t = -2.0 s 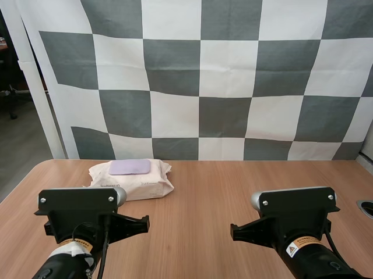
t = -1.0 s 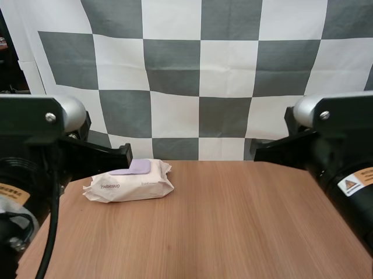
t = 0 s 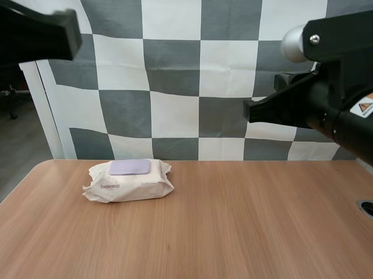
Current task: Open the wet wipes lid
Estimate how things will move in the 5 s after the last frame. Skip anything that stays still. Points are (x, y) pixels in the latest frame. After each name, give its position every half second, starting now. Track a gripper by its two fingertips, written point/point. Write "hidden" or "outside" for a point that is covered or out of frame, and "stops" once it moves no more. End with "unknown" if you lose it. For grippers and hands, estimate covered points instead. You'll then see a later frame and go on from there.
left gripper: (0, 12)/(17, 15) (62, 81)/(78, 86) (90, 155)/(108, 165) (95, 171)/(109, 181) (85, 179)/(95, 191) (91, 177)/(101, 190) (94, 177)/(103, 189) (99, 178)/(107, 189) (103, 179)/(112, 188) stops
right gripper: (276, 76)/(283, 74) (249, 95)/(255, 94) (212, 107)/(218, 105) (189, 126)/(193, 123) (192, 127)/(196, 124) (191, 129)/(195, 126) (189, 129)/(193, 126) (187, 130)/(191, 128) (180, 138)/(184, 136) (149, 165)/(151, 162) (133, 178)/(135, 175)

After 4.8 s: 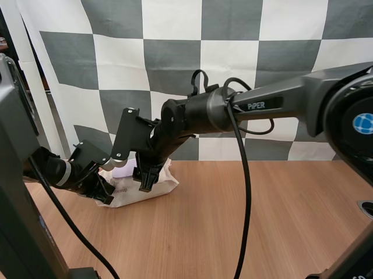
right gripper: (134, 177)/(136, 174) (132, 180)/(134, 177) (131, 182)/(132, 178) (129, 182)/(131, 178) (128, 176)/(129, 172) (129, 170)/(131, 167) (126, 160)/(128, 157) (122, 152)/(124, 149) (123, 154)/(125, 151) (124, 156)/(126, 153) (128, 141)/(131, 139)

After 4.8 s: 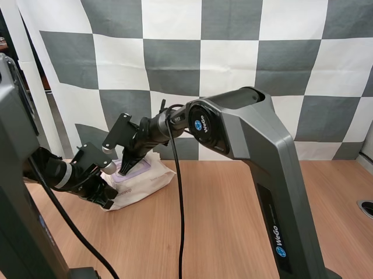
left gripper: (108, 185)/(117, 194) (108, 182)/(122, 196) (108, 179)/(127, 198) (107, 153)/(129, 167) (122, 126)/(145, 138) (156, 115)/(183, 132) (149, 100)/(177, 121) (132, 101)/(160, 122) (117, 132)/(142, 145) (101, 163)/(124, 168) (103, 179)/(124, 184)
right gripper: (124, 157)/(126, 155) (134, 118)/(137, 115) (144, 78)/(147, 76) (193, 23)/(197, 20) (233, 2)/(238, 2) outside outside outside outside (256, 174)/(261, 173) (256, 187)/(261, 186)

